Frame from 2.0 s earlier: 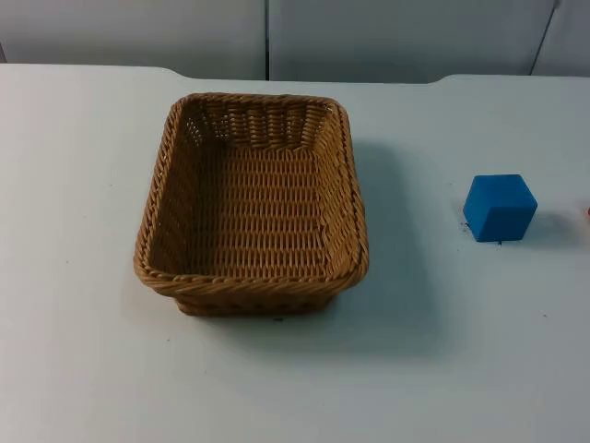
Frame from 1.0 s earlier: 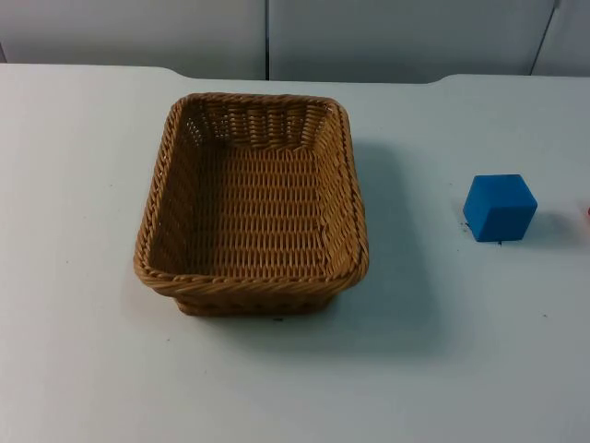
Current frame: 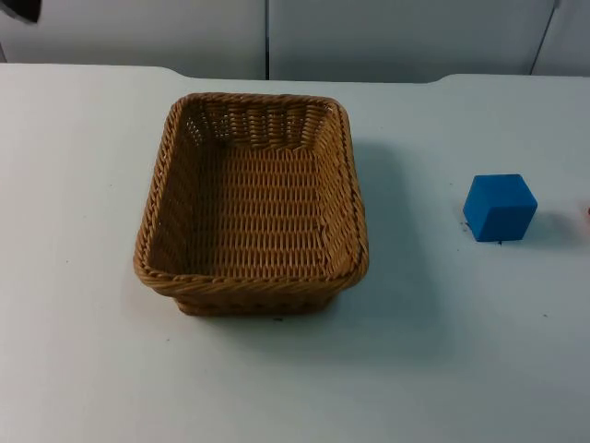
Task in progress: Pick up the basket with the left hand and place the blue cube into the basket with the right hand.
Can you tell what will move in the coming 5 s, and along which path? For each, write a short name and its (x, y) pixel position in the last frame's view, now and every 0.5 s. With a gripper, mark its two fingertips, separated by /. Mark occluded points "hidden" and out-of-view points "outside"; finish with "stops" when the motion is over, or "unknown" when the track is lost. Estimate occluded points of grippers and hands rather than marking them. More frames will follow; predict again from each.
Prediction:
brown wicker basket: (254, 204) (254, 204) (254, 204) (252, 200) (247, 182) (240, 169) (228, 176) (216, 182) stops
robot's left gripper: outside/(35, 24) (59, 159)/(137, 145) (126, 195)/(195, 183) (156, 224)/(208, 213) (179, 215)/(187, 212) (158, 147)/(167, 143) (108, 183)/(119, 178) (114, 186)/(125, 181) (121, 179)/(131, 174) stops
robot's right gripper: outside outside outside outside outside outside outside outside outside (550, 101)/outside (470, 163)/(546, 162)

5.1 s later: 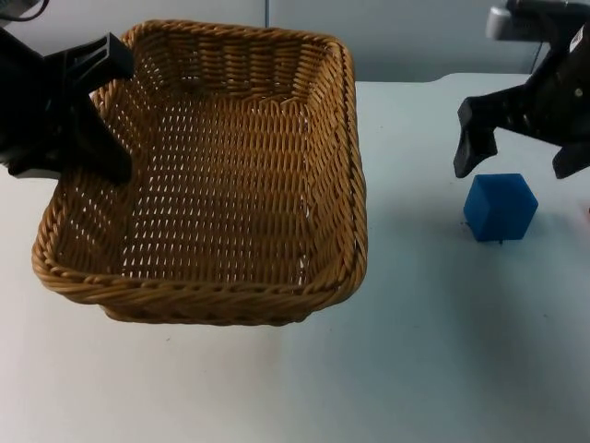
brown wicker basket: (216, 180) (216, 180) (216, 181) (216, 182) (216, 182) (216, 181) (218, 179) (223, 172) stops
blue cube: (500, 208) (500, 208) (492, 207) (517, 143) hidden hidden (262, 83) (251, 105) (241, 124) (237, 127) (234, 123)
robot's right gripper: (464, 176)/(540, 176) (448, 196)/(517, 200) (460, 207)/(499, 210) (483, 135)/(525, 138) outside outside (227, 64)/(275, 51) (208, 121)/(253, 105) (206, 132)/(251, 115) (196, 91)/(265, 68) outside

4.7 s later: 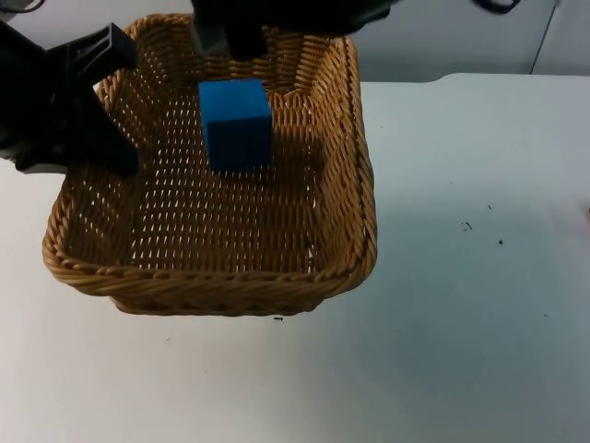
brown wicker basket: (224, 172) (222, 169) (238, 184) (257, 200) (279, 216) (273, 211) stops
blue cube: (236, 125) (233, 123) (246, 143) (262, 164) (283, 184) (277, 180) stops
robot's left gripper: (129, 172)/(139, 166) (126, 168)/(137, 163) (146, 202)/(156, 196) (171, 208)/(180, 203) (200, 222)/(208, 218) (197, 220)/(205, 216) (178, 224)/(227, 202) (136, 108)/(192, 87) outside outside outside
robot's right gripper: (209, 23)/(285, 4) outside outside outside outside outside outside outside outside outside outside

